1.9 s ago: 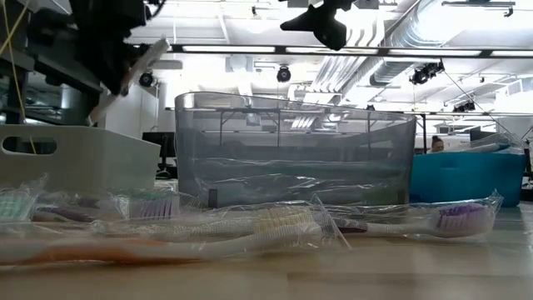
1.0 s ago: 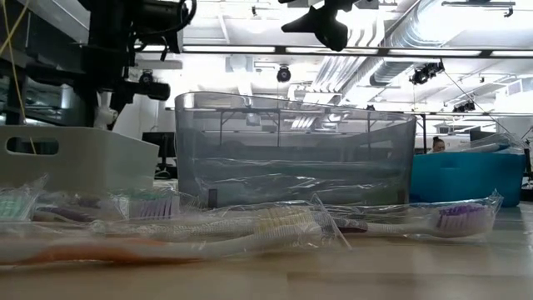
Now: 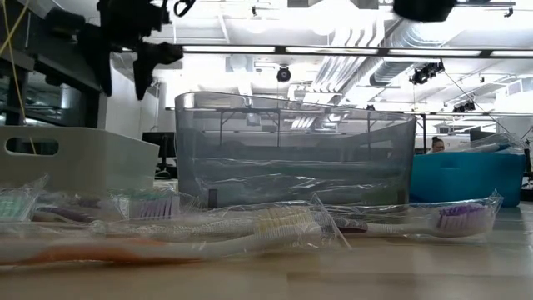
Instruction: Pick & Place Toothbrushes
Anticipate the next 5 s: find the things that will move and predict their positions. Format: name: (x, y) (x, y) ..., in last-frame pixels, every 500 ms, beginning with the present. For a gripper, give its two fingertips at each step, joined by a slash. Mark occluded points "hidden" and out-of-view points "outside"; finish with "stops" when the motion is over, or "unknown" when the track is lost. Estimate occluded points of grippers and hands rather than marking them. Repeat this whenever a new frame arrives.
wrapped purple-bristled toothbrush: (358, 223) (358, 223) (321, 214) (321, 214) (321, 214) (320, 214) (321, 216) (331, 199) (350, 149) (390, 74) (433, 2)
translucent grey bin: (295, 155) (295, 155) (295, 155) (295, 155) (288, 156) (280, 159) stops
wrapped orange and white toothbrush: (154, 246) (154, 246) (154, 246) (154, 246) (154, 246) (154, 246) (154, 246) (162, 253) (182, 271) (190, 278) (190, 278)
robot's left gripper: (139, 100)/(110, 97) (142, 95)/(113, 90) (140, 94)/(112, 89) (140, 94)/(112, 89) (140, 94)/(112, 89) (140, 94)/(112, 89) (140, 94)/(112, 89) (140, 94)/(112, 89) (140, 94)/(112, 89) (141, 94)/(112, 89) (152, 91)/(124, 87)
robot's right gripper: outside outside/(511, 113) outside/(474, 234) (501, 215)/(458, 205) (420, 206)/(393, 191) (419, 210)/(391, 194) (443, 231)/(407, 212) (447, 232)/(438, 229) outside outside (439, 0)/(438, 1)

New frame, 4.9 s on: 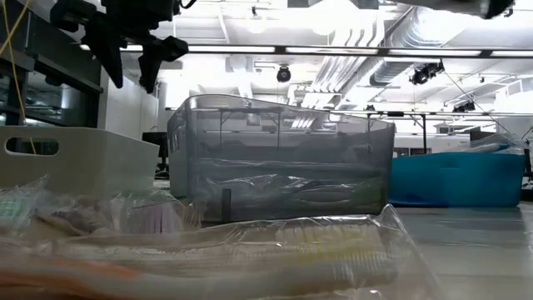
wrapped purple-bristled toothbrush: (433, 2) hidden (326, 32) (295, 88) (291, 134) (291, 147) hidden hidden hidden hidden hidden
robot's left gripper: (149, 92)/(121, 88) (179, 78)/(154, 73) (217, 57)/(198, 51) (215, 59)/(199, 51) (203, 69)/(187, 60) (202, 69)/(187, 60) (189, 84)/(179, 80) (187, 102)/(183, 101) (178, 141)/(170, 140) (170, 167)/(161, 165) (167, 178)/(159, 177)
robot's right gripper: (458, 2)/(458, 3) outside (370, 26)/(370, 27) (329, 90)/(329, 91) (318, 146)/(318, 146) (318, 148)/(319, 150) (325, 111)/(331, 120) (348, 64)/(352, 74) (354, 54)/(358, 61) stops

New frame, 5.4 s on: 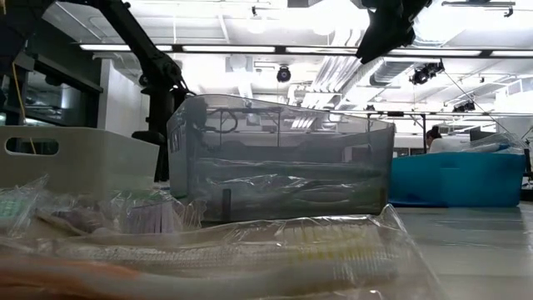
wrapped pale toothbrush: hidden hidden hidden hidden (157, 144) (140, 100) (125, 86) hidden hidden hidden hidden
robot's left gripper: (164, 182)/(157, 181) (162, 182)/(157, 181) (153, 189)/(148, 189) (156, 186)/(155, 186) (152, 148)/(152, 148) (144, 100)/(142, 99) (90, 120)/(88, 120) (76, 150)/(71, 149) (88, 144)/(65, 138) (169, 110)/(159, 111) (177, 150)/(169, 151)
robot's right gripper: (355, 58)/(360, 63) (355, 58)/(360, 63) (355, 58)/(360, 63) (355, 58)/(360, 63) (357, 59)/(361, 64) (365, 63)/(369, 68) (370, 55)/(372, 60) stops

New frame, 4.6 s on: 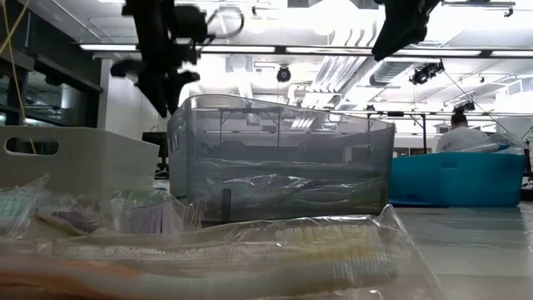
wrapped green toothbrush: hidden hidden hidden hidden hidden hidden hidden hidden (212, 124) (254, 83) (297, 39)
robot's left gripper: (173, 116)/(164, 116) (182, 156)/(174, 157) (205, 173)/(187, 174) (204, 187)/(185, 187) (200, 171)/(179, 170) (195, 190)/(173, 190) (191, 191)/(183, 191) (190, 181)/(190, 181) (210, 126)/(210, 126) (262, 64)/(262, 64) outside
robot's right gripper: (371, 54)/(373, 60) (369, 54)/(373, 60) (369, 55)/(375, 61) (369, 55)/(375, 61) (369, 56)/(374, 61) (369, 56)/(374, 61) (369, 55)/(374, 61) (369, 54)/(374, 60) (369, 47)/(372, 57) (352, 20)/(353, 32) outside/(331, 9)

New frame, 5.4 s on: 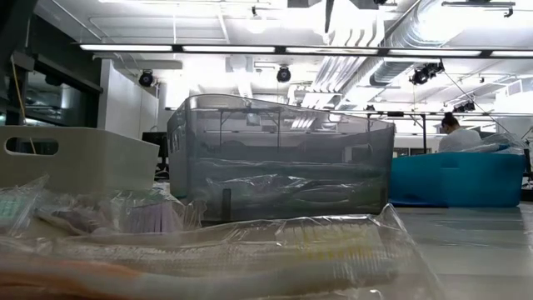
wrapped green toothbrush: (330, 5) (335, 2) hidden hidden (305, 79) (304, 113) (304, 146) (304, 167) stops
robot's left gripper: outside outside outside outside outside outside outside (105, 23)/(74, 11) outside outside outside
robot's right gripper: outside outside outside (304, 17)/(303, 20) (314, 96)/(314, 99) (322, 107)/(322, 112) (358, 81)/(364, 107) outside/(398, 16) outside outside outside

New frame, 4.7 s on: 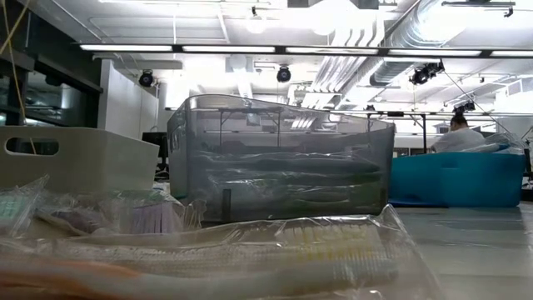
wrapped slim toothbrush: hidden hidden hidden hidden hidden (21, 75) hidden (244, 54) (253, 93) (267, 126) (272, 131)
robot's left gripper: outside outside outside outside outside outside outside (146, 48)/(146, 48) (223, 98)/(223, 98) (232, 133)/(232, 133) (237, 135)/(237, 135)
robot's right gripper: outside outside outside outside outside outside outside outside outside/(421, 10) (389, 26)/(399, 32) (377, 36)/(389, 41)

